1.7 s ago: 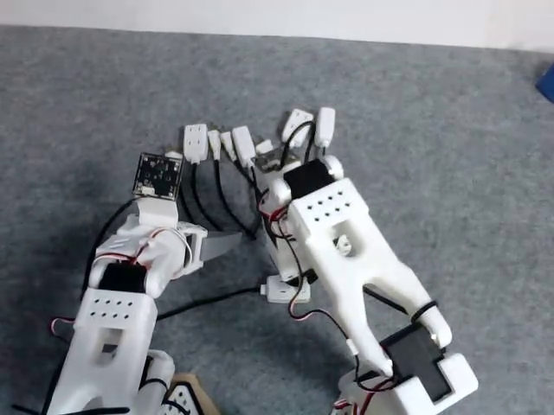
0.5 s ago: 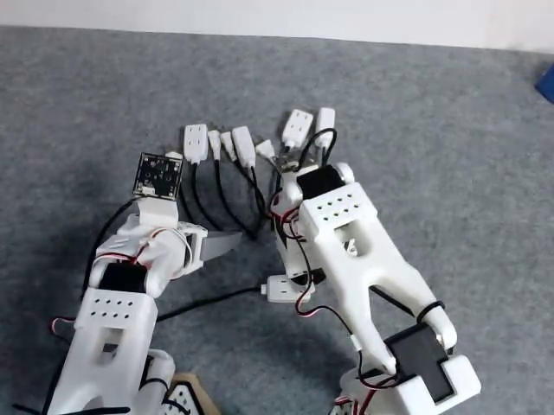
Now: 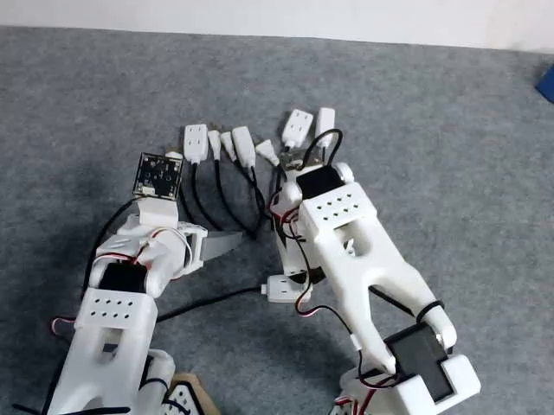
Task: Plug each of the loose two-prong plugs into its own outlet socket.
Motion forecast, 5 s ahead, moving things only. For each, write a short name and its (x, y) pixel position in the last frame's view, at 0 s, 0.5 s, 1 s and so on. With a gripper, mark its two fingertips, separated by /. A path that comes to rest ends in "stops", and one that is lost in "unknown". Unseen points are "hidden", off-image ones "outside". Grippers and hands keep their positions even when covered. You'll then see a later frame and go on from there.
white outlet socket with black cord: (255, 291) (257, 293) (258, 295) (259, 296) (259, 294) (261, 292) (261, 292) (261, 292) (265, 284) (265, 278) (263, 272)
white two-prong plug with black cord: hidden hidden hidden hidden hidden (339, 264) (339, 264) (339, 262) (329, 249) (329, 256) (336, 263)
left gripper: (173, 238)/(241, 234) (173, 238)/(241, 234) (173, 238)/(241, 234) (173, 238)/(241, 234) (174, 238)/(242, 235) (191, 251)/(255, 263) (233, 280)/(283, 325) (263, 275)/(291, 333) (272, 269)/(286, 307) (271, 268)/(283, 297) (275, 264)/(281, 284)
right gripper: (297, 282)/(310, 277) (298, 282)/(311, 277) (299, 283)/(312, 278) (300, 283)/(314, 278) (300, 274)/(321, 269) (349, 225)/(373, 223) (440, 186)/(462, 191) (417, 245)/(438, 250) (400, 270)/(421, 274) stops

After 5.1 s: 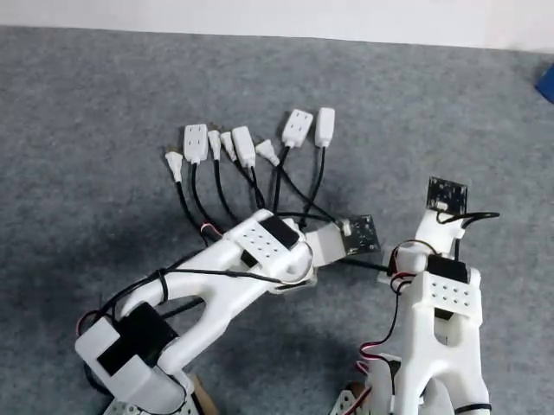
white two-prong plug with black cord: (183, 195) (179, 196) (157, 200) (135, 204) stops
white outlet socket with black cord: (287, 154) (281, 146) (275, 145) (269, 144) stops
white outlet socket with black cord: (251, 169) (248, 164) (241, 159) (234, 154) (234, 154) (234, 154) (234, 154) (234, 154) (234, 154) (234, 154) hidden
white two-prong plug with black cord: (220, 180) (219, 176) (218, 170) (217, 164) stops
white two-prong plug with black cord: (247, 177) (244, 171) (235, 168) (226, 165) stops
left gripper: (277, 263)/(280, 278) (237, 212)/(245, 223) outside outside outside outside outside outside (179, 145)/(201, 158) (244, 144)/(265, 162) (267, 140)/(301, 164)
right gripper: (396, 270)/(417, 274) (395, 273)/(415, 277) (390, 275)/(411, 277) (386, 276)/(407, 278) (383, 276)/(404, 278) (382, 276)/(403, 278) (372, 261)/(393, 261) (343, 210)/(365, 209) (341, 185)/(363, 184) (369, 189)/(391, 190) (374, 237)/(396, 238)

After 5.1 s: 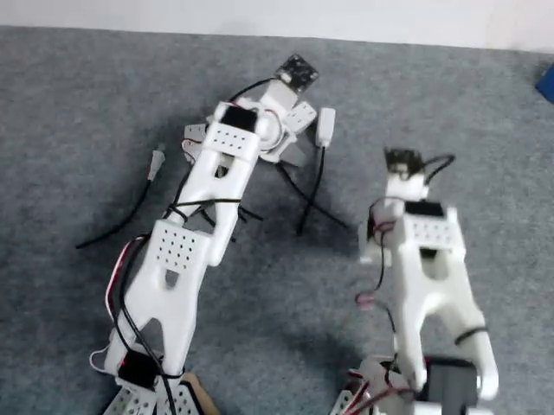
white outlet socket with black cord: (321, 156) (321, 156) (312, 150) (330, 152) (299, 123) (247, 272) (244, 278) (237, 284) (237, 288) (234, 296) (232, 305)
white two-prong plug with black cord: (293, 182) (293, 182) (289, 184) hidden (256, 193) stops
left gripper: (267, 138)/(304, 164) (299, 153)/(327, 179) (303, 161)/(310, 168) (307, 158)/(312, 164) (270, 138)/(276, 145) (238, 265)/(237, 274) (229, 270)/(229, 278) (212, 255)/(217, 272) (242, 268)/(248, 285) (242, 285)/(246, 305) (242, 302)/(243, 325)
right gripper: (372, 252)/(394, 252) (370, 277)/(391, 277) (370, 279)/(391, 279) (377, 274)/(398, 274) stops

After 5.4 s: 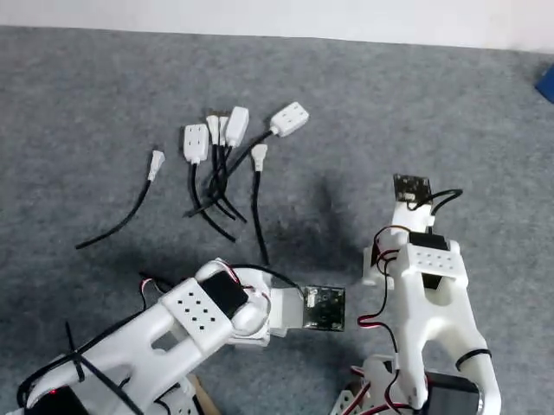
white outlet socket with black cord: (229, 311) (234, 311) (238, 311) (238, 310) (237, 310) (227, 283) (214, 277) (209, 289) (208, 296) stops
left gripper: (242, 316)/(241, 341) (247, 309)/(249, 344) (249, 303)/(254, 345) (248, 303)/(253, 343) (250, 303)/(254, 342) (246, 274)/(248, 305) (234, 266)/(238, 299) (213, 245)/(223, 272) (185, 198)/(205, 210) (166, 191)/(189, 195) (153, 211)/(175, 212)
right gripper: (380, 272)/(401, 272) (378, 275)/(398, 275) (376, 277)/(396, 277) (376, 277)/(396, 277) (376, 277)/(396, 277) (376, 277)/(396, 277) (376, 277)/(396, 277) (364, 255)/(385, 254) (344, 220)/(365, 217) (313, 194)/(334, 192) (276, 173)/(297, 173)

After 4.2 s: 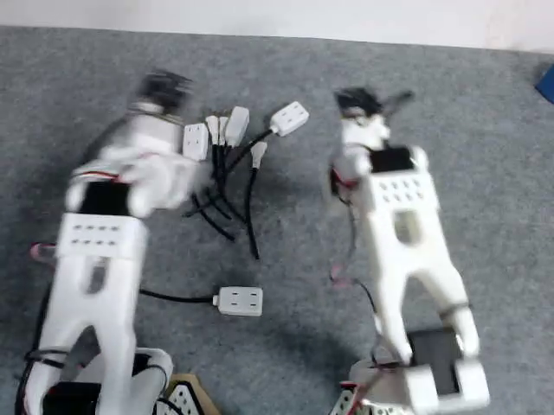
white two-prong plug with black cord: (250, 188) (250, 188) (250, 188) (266, 190) (304, 203) (327, 225) (307, 222) (288, 218) (278, 206) (274, 200) (275, 201)
left gripper: (173, 180)/(197, 185) (160, 199)/(184, 202) (148, 219)/(170, 218) (143, 227)/(164, 225) (143, 227)/(164, 225) (156, 225)/(180, 227) (173, 218)/(223, 227) (185, 211)/(256, 227) (182, 209)/(251, 222) (174, 209)/(244, 217) (183, 218)/(247, 231)
right gripper: (336, 206)/(357, 202) (298, 186)/(319, 184) (261, 165)/(282, 166) (268, 157)/(280, 159) (298, 171)/(310, 171) (313, 206)/(324, 201) (289, 231)/(299, 224) (268, 248)/(277, 239) (256, 235)/(265, 227) (251, 230)/(261, 221) (253, 231)/(262, 222)

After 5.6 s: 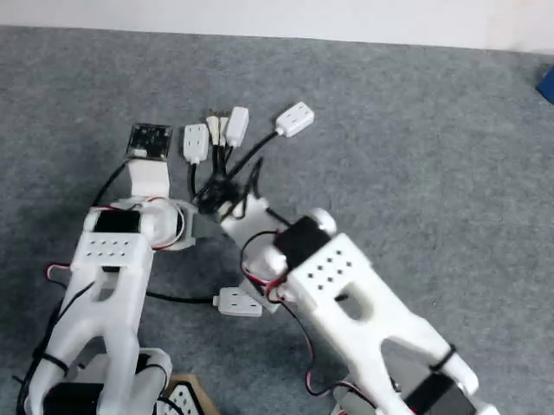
white two-prong plug with black cord: (268, 238) hidden hidden (275, 284) (277, 287) (278, 284) (276, 288) stops
left gripper: (169, 221)/(232, 227) (106, 225)/(166, 200) (94, 231)/(149, 196) (83, 237)/(132, 192) (83, 237)/(132, 192) (83, 237)/(132, 191) (83, 237)/(132, 190) stops
right gripper: (256, 278)/(263, 269) (249, 303)/(251, 291) (247, 300)/(248, 289) (244, 297)/(244, 286) (246, 300)/(246, 289) stops

